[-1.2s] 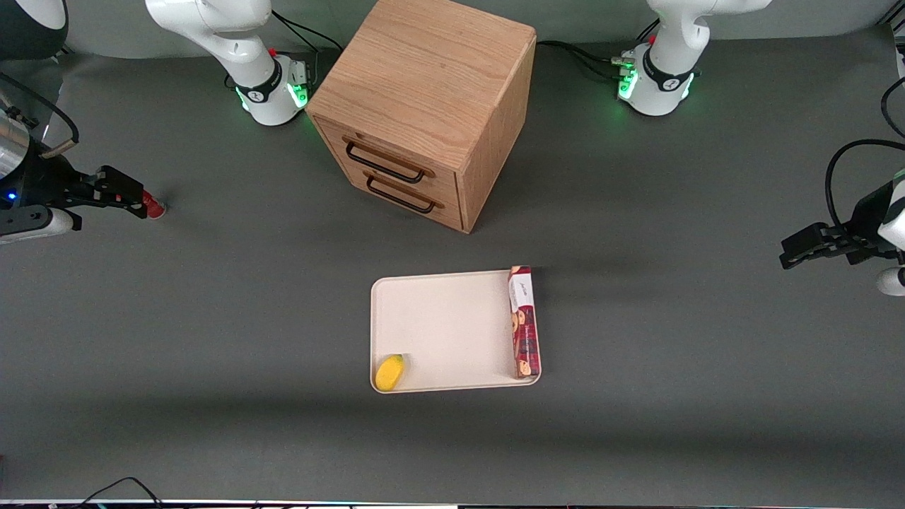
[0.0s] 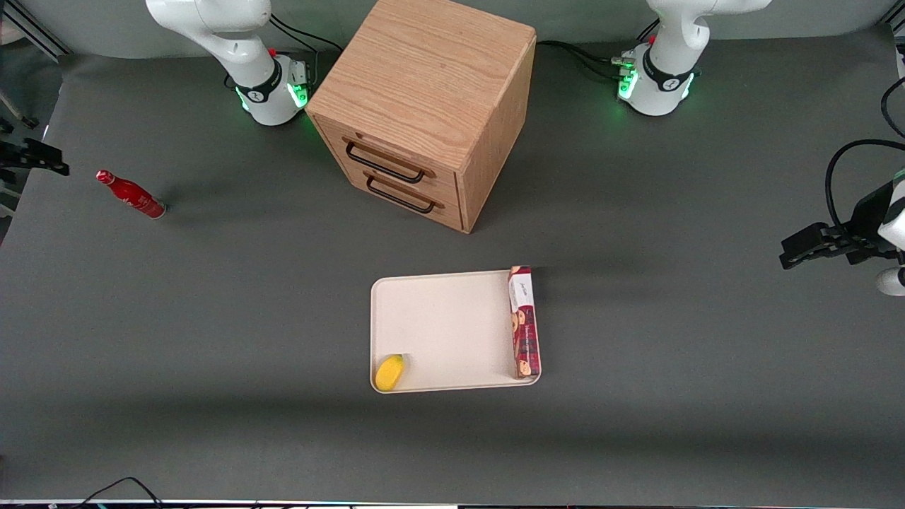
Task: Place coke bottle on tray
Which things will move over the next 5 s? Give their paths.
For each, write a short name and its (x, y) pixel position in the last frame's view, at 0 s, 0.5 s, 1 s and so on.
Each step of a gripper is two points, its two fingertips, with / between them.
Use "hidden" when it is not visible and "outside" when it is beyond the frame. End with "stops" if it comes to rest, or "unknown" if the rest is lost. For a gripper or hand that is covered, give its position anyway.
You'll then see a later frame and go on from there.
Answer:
red coke bottle: (134, 197) (134, 197) (134, 197) (134, 197) (132, 196) (115, 200) (83, 211) (183, 225) (315, 255) (364, 280) (385, 298)
gripper: (14, 179)/(64, 171) (71, 188)/(110, 181) (89, 187)/(127, 180) (96, 183)/(123, 177) (106, 182)/(118, 179) (66, 185)/(81, 180) outside/(19, 176) (147, 205)/(166, 200) (298, 234)/(315, 235) (359, 271)/(374, 272) (374, 284)/(388, 286)

